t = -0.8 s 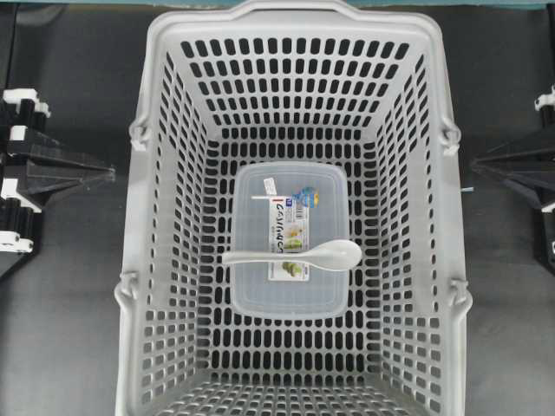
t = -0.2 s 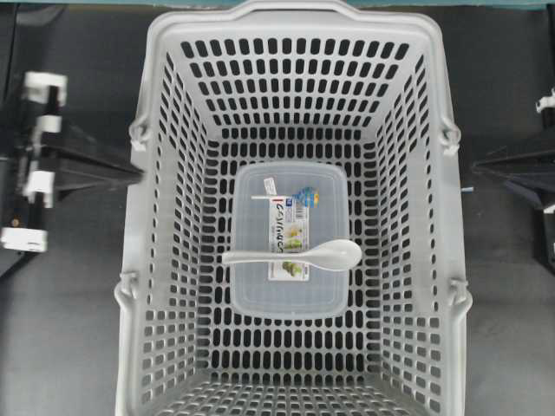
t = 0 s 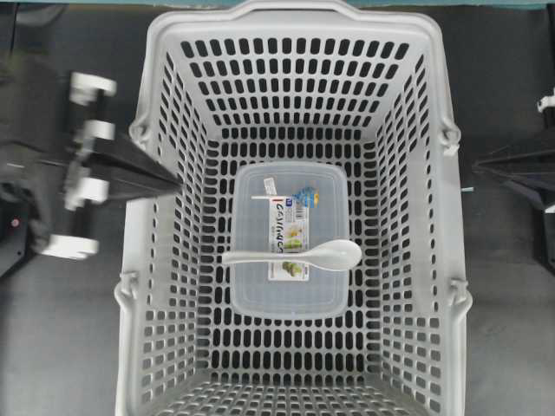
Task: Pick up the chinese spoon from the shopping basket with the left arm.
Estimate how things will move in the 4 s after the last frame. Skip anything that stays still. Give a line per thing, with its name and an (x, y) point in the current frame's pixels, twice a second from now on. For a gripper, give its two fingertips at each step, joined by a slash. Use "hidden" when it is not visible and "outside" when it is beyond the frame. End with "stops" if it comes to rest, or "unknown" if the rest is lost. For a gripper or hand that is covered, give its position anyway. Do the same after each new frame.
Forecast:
white chinese spoon: (297, 256) (297, 256) (297, 256) hidden hidden hidden (296, 244) (295, 234) (296, 231)
robot's left gripper: (194, 189)/(193, 196) (261, 230)/(260, 236) (283, 219)/(275, 280) (291, 237)/(284, 294) (295, 238)/(289, 289) (295, 255)/(293, 268) (301, 233)/(299, 249) (299, 218)/(298, 235) (299, 219)/(298, 235)
robot's right gripper: (503, 161)/(502, 148) (498, 178)/(495, 150) (500, 206)/(492, 133) stops

